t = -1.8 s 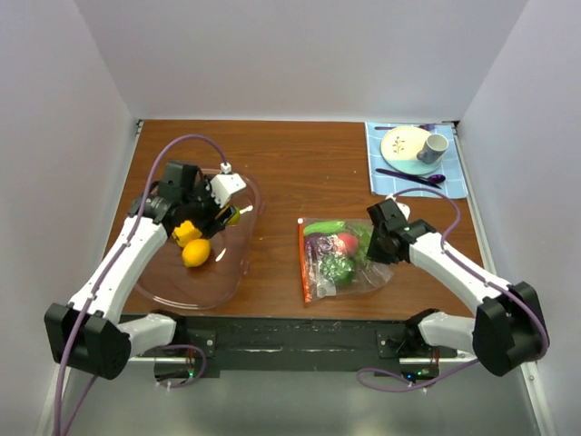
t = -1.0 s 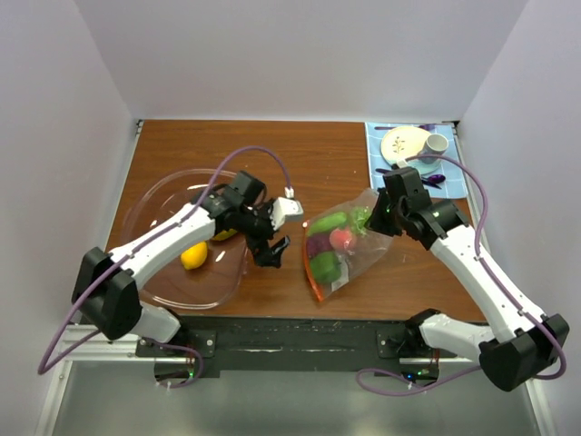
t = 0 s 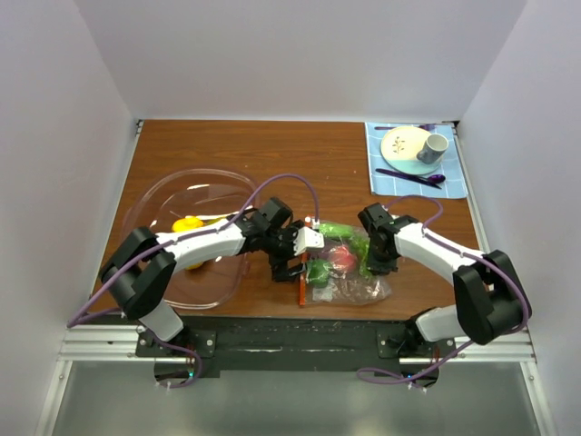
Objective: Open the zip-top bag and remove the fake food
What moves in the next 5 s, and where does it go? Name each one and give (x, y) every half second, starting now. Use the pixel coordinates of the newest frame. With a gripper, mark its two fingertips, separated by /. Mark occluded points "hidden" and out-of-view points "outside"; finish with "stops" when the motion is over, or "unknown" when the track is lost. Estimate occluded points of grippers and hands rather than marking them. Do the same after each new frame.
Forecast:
dark green fake bell pepper: (318, 272) (315, 270) (313, 268) (282, 233) (209, 217) (198, 230) hidden hidden (199, 230) hidden hidden
purple fake onion: (321, 251) hidden hidden hidden (309, 249) (310, 248) (310, 248) (311, 249) (314, 251) (295, 249) (281, 248)
light green fake cucumber: (334, 231) (331, 229) (328, 228) (325, 228) (323, 230) (322, 228) (324, 232) (328, 230) (330, 231) (327, 234) (324, 236)
robot's left gripper: (294, 252)/(295, 280) (309, 257)/(304, 286) (322, 260)/(320, 278) (293, 238)/(293, 261) (192, 198)/(207, 217) (247, 213)/(261, 239) (278, 233)/(284, 261) (299, 239)/(302, 266) (321, 244)/(322, 271) (301, 257)/(301, 257) (279, 233)/(284, 263)
robot's right gripper: (377, 274)/(377, 274) (371, 272)/(372, 272) (365, 269)/(365, 269) (367, 269)/(367, 269) (367, 267)/(367, 267) (368, 264)/(368, 264) (367, 271)/(367, 272) stops

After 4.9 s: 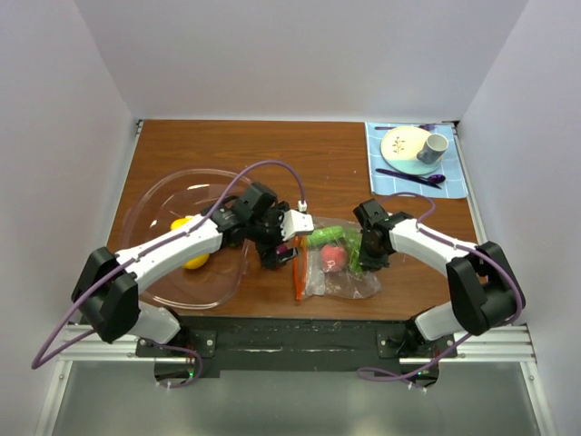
clear zip-top bag with orange seal: (335, 258) (334, 258) (334, 258) (334, 257) (336, 248) (334, 254) (334, 261) (337, 266) (339, 267) (336, 268) (330, 269)
purple fake onion: (281, 248) hidden hidden hidden (241, 208) (232, 203) (226, 202) stops
light green fake cucumber: (324, 236) (324, 236) (323, 235) (322, 234) (319, 230) (318, 232) (322, 241) (324, 251) (325, 255) (328, 254) (318, 259)
red fake peach: (333, 258) (333, 258) (332, 258) (332, 257) (325, 247) (311, 251) (314, 264) (323, 276) (330, 279) (333, 277) (326, 281)
green fake grapes: (354, 251) (354, 250) (354, 250) (354, 249) (354, 234) (353, 244) (354, 258) (353, 262) (351, 262) (348, 262) (344, 264)
robot's left gripper: (280, 233)/(285, 263) (274, 245)/(278, 272) (277, 246)/(279, 267) (253, 177)/(264, 201) (218, 204)/(236, 227) (272, 240)/(278, 268) (274, 261)/(277, 289) (305, 250)/(305, 278) (317, 260)/(317, 287) (315, 250)/(319, 274) (306, 260)/(307, 268)
robot's right gripper: (366, 270)/(366, 270) (366, 268)/(366, 269) (367, 269)/(367, 269) (368, 268)/(368, 268) (366, 240)/(366, 240) (362, 242)/(363, 242) (375, 278)/(375, 278) (370, 279)/(370, 279) (366, 280)/(366, 280) (359, 281)/(360, 281) (357, 281)/(357, 281)

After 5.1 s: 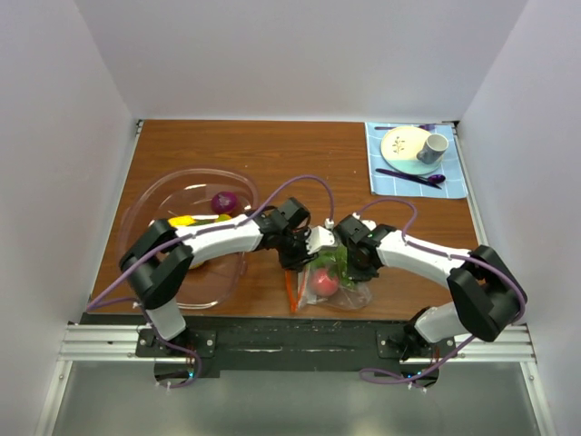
yellow-green fake mango: (223, 232) (219, 237) (215, 241) (214, 244) stops
purple fake onion: (224, 203) hidden hidden hidden (212, 213) stops
light green fake cucumber: (317, 260) (259, 234) (214, 217) (206, 231) (197, 260) stops
red fake peach: (325, 282) (322, 280) (320, 279) (320, 279) (323, 281) (324, 280) (324, 275) (326, 275) (336, 282) (344, 288) (333, 283)
green fake grapes: (343, 264) (343, 262) (343, 261) (344, 261) (347, 261) (346, 259) (340, 254) (340, 253) hidden (350, 259) (345, 257)
large clear plastic bowl: (188, 238) (181, 237) (176, 236) stops
yellow fake lemon: (188, 254) (180, 251) (175, 249) (175, 252) hidden hidden hidden hidden (175, 252) (175, 252) hidden
yellow fake bell pepper: (180, 230) hidden hidden (167, 227) stops
robot's left gripper: (300, 260)/(301, 268) (248, 249)/(250, 259) (188, 223)/(194, 231) (210, 213)/(227, 239) (264, 248)/(268, 277) (301, 258)/(299, 289) (309, 260)/(306, 290) (315, 264)/(312, 292) (328, 267)/(326, 295) (328, 280)/(327, 308) (311, 243)/(313, 271)
robot's right gripper: (357, 281)/(357, 281) (357, 279)/(358, 279) (358, 279)/(358, 279) (358, 278)/(358, 278) (362, 277)/(363, 277) (363, 275)/(363, 276) (354, 247)/(354, 247) (344, 257)/(345, 258) (342, 257)/(347, 258) (354, 270)/(357, 270) (358, 263)/(359, 263)

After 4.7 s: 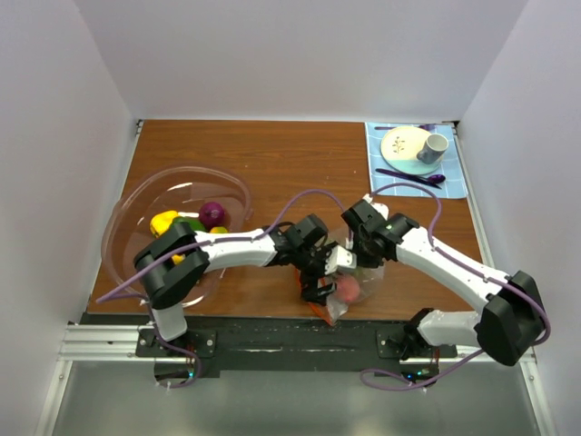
clear zip-top bag with orange seal: (341, 272) (332, 262) (336, 258) (336, 261) (337, 264) (335, 264) (335, 265) (337, 268) (339, 272) (343, 274) (347, 272)
red fake peach: (346, 289) (324, 278) (327, 273) (327, 277) (324, 275) (325, 272) (324, 271) (326, 275) (332, 283) (338, 287) (344, 281)
green fake grapes: (350, 259) (341, 256) (335, 247) (342, 249) (343, 258) (344, 259) (343, 259) (343, 260) (343, 262) (343, 263) (349, 260)
robot's left gripper: (327, 273)/(325, 301) (299, 253)/(300, 283) (286, 257)/(289, 286) (298, 251)/(301, 278) (301, 259)/(301, 286) (295, 223)/(298, 252) (306, 227)/(309, 256) (312, 241)/(314, 268) (318, 256)/(315, 283) (335, 257)/(329, 285) (338, 265)/(336, 272)
robot's right gripper: (354, 265)/(360, 266) (356, 256)/(356, 256) (353, 226)/(353, 226) (367, 266)/(367, 266) (370, 288)/(370, 288) (370, 289)/(370, 289) (367, 289)/(367, 289) (368, 291)/(368, 291) stops

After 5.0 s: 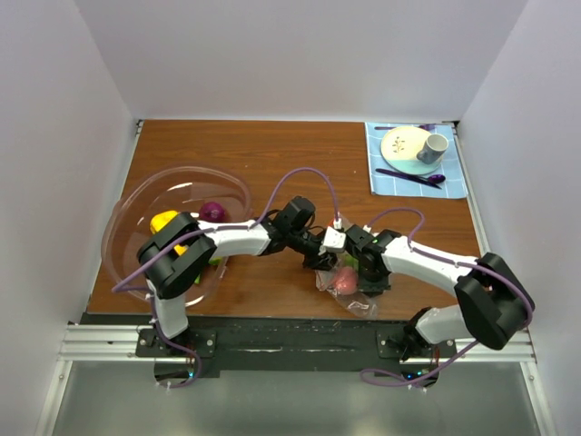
clear zip-top bag with orange seal: (348, 272) (346, 272) (342, 272) (342, 273) (341, 271) (339, 265) (335, 266) (336, 267) (331, 268) (315, 259) (314, 259)
red fake peach: (344, 281) (342, 282) (339, 283) (338, 284) (335, 282) (326, 275) (322, 277) (327, 280) (320, 281) (293, 262) (296, 269)
green fake grapes: (350, 260) (349, 260) (347, 258) (345, 259) (343, 258) (342, 253) (337, 253) (336, 258) (328, 256) (308, 244) (306, 244)
robot's left gripper: (338, 266)/(337, 271) (328, 270)/(328, 270) (319, 259)/(316, 286) (328, 260)/(326, 285) (334, 271)/(328, 292) (340, 257)/(338, 281) (319, 266)/(314, 293) (328, 269)/(323, 294) (317, 272)/(313, 288) (282, 244)/(279, 270) (279, 246)/(277, 272)
robot's right gripper: (370, 295)/(370, 295) (371, 296)/(371, 296) (368, 295)/(368, 295) (369, 296)/(369, 296) (363, 296)/(363, 296) (351, 280)/(351, 280) (350, 280)/(350, 280) (347, 281)/(347, 281) (350, 281)/(350, 281) (365, 283)/(365, 283) (350, 260)/(360, 265)

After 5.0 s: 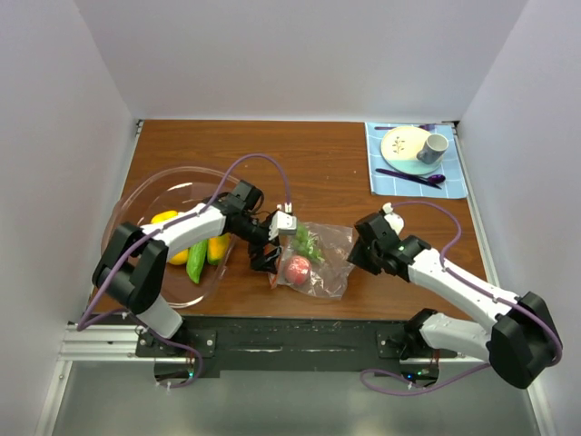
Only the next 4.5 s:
clear zip-top bag with orange seal: (314, 259) (312, 258) (315, 254) (334, 247) (346, 236) (337, 230) (349, 228) (372, 239) (385, 251) (384, 253)
red fake peach: (297, 270) (295, 269) (301, 269) (327, 269) (345, 264) (331, 264) (345, 257) (369, 258) (376, 271) (376, 271)
green fake grapes: (306, 244) (305, 244) (309, 244) (324, 243) (333, 241) (327, 239) (329, 251) (338, 243) (337, 239) (335, 237)
robot's left gripper: (279, 246)/(277, 272) (277, 243)/(278, 268) (282, 244)/(283, 269) (301, 250)/(298, 270) (298, 251)/(294, 272) (300, 252)/(296, 274) (302, 249)/(300, 273) (332, 239)/(334, 263) (334, 234)/(338, 259) (319, 219)/(326, 246)
robot's right gripper: (349, 258)/(360, 263) (345, 260)/(355, 264) (345, 258)/(345, 258) (360, 230)/(360, 230) (355, 205)/(355, 205) (342, 194)/(342, 194) (351, 191)/(351, 191) (378, 213)/(378, 213) (397, 237)/(397, 237) (398, 240)/(398, 240)

